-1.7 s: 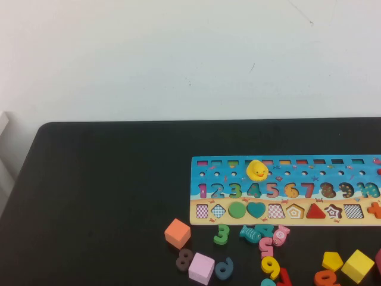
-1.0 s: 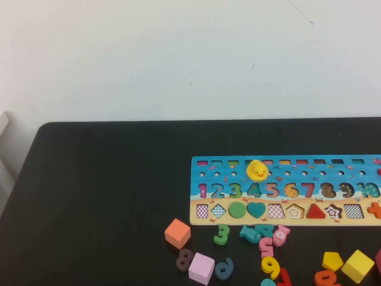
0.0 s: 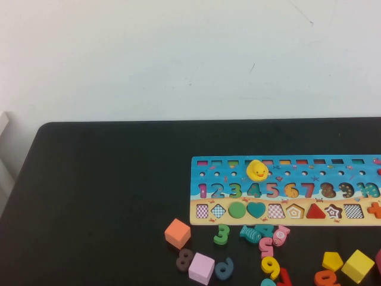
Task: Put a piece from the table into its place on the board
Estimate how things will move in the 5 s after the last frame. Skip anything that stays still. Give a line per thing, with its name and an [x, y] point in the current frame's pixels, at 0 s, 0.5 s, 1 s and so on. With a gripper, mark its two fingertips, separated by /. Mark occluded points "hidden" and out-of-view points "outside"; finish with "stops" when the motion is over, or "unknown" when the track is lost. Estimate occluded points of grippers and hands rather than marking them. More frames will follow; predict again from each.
yellow pentagon piece: [332, 262] [332, 262] [332, 262] [332, 262] [332, 262] [333, 262] [333, 262] [337, 261] [340, 259] stops
robot's right gripper: outside outside outside [380, 227]/[380, 226] [331, 236]/[344, 229] [313, 260]/[335, 251] [314, 265]/[336, 257] [330, 261]/[352, 254] [325, 259]/[347, 252] [336, 256]/[358, 248] [336, 258]/[355, 249]

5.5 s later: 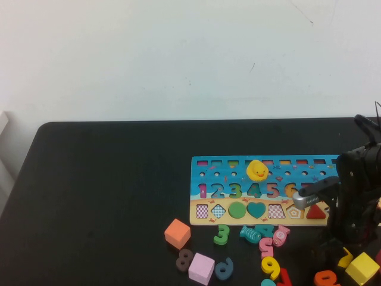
yellow pentagon piece: [343, 257] [340, 258] [332, 250] [316, 230] [300, 210] [295, 206] [295, 206] [297, 207] [298, 209] [298, 212] [298, 213]
robot's right gripper: [332, 261]/[351, 251] [338, 268]/[356, 257] [331, 247]/[346, 238] [307, 207]/[323, 200] [295, 210]/[311, 205] [288, 212]/[304, 207] [292, 211]/[308, 205] [289, 212]/[306, 206] [292, 214]/[308, 208] stops

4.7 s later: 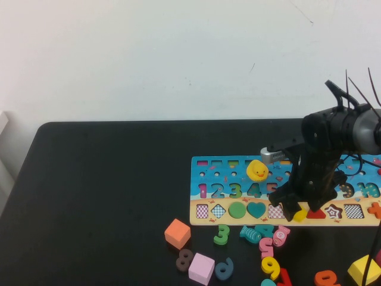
robot's right gripper: [289, 215]/[311, 207] [296, 212]/[304, 209] [292, 215]/[293, 215] [293, 222]/[294, 222] [291, 216]/[292, 216] [284, 211]/[285, 211] [287, 209]/[288, 209] [283, 209]/[284, 209] [279, 166]/[280, 165] [347, 96]/[348, 96] outside

